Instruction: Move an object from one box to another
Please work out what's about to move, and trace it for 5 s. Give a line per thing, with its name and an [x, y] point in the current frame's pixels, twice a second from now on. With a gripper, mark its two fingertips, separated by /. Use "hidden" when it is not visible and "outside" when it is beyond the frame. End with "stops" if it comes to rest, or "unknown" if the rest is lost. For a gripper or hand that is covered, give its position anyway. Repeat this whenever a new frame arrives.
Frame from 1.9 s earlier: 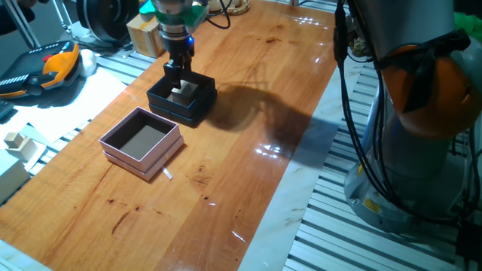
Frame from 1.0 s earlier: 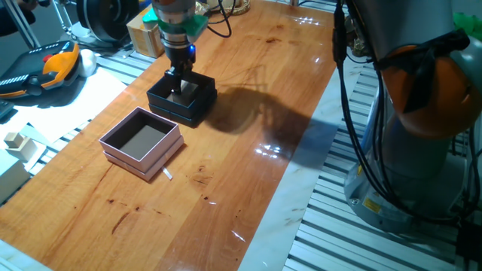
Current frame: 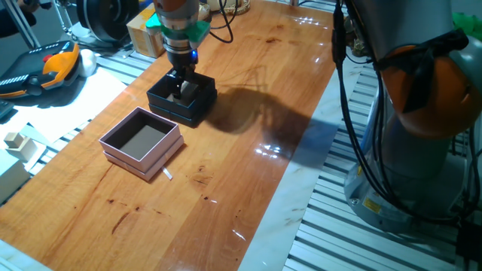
wooden cube: [185, 93] [185, 93] [185, 93] [185, 93] [185, 92] [181, 84] [175, 76] [169, 80] [166, 90] stops
gripper: [176, 95]/[189, 77] [177, 97]/[190, 79] [178, 98]/[188, 84] [179, 97]/[187, 85] [180, 96]/[187, 85] [175, 87]/[184, 76] [168, 76]/[179, 65] [162, 79]/[173, 67] [158, 88]/[170, 76] [157, 92]/[170, 80] [158, 93]/[169, 80]

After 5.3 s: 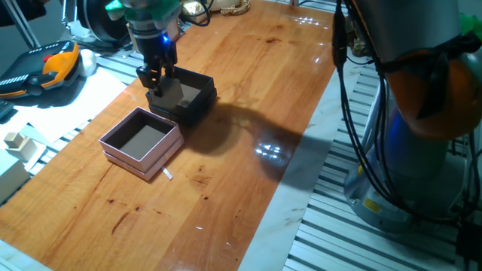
wooden cube: [166, 93] [152, 103] [137, 113] [133, 120] [136, 127] [137, 132] [138, 136] [138, 138] stops
gripper: [158, 93]/[169, 81] [142, 94]/[155, 81] [127, 107]/[141, 93] [120, 119]/[135, 106] [122, 128]/[136, 115] [124, 132]/[138, 119] [127, 137]/[141, 124] [127, 139]/[141, 125] stops

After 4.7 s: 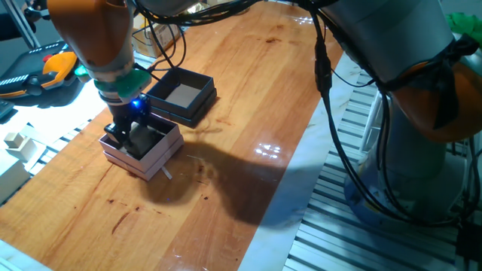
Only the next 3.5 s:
gripper: [127, 141]/[141, 127] [129, 141]/[143, 127] [127, 142]/[144, 125] [126, 133]/[143, 116] [128, 114]/[139, 103] [135, 91]/[137, 88] [137, 77]/[137, 77] [142, 73]/[142, 73]

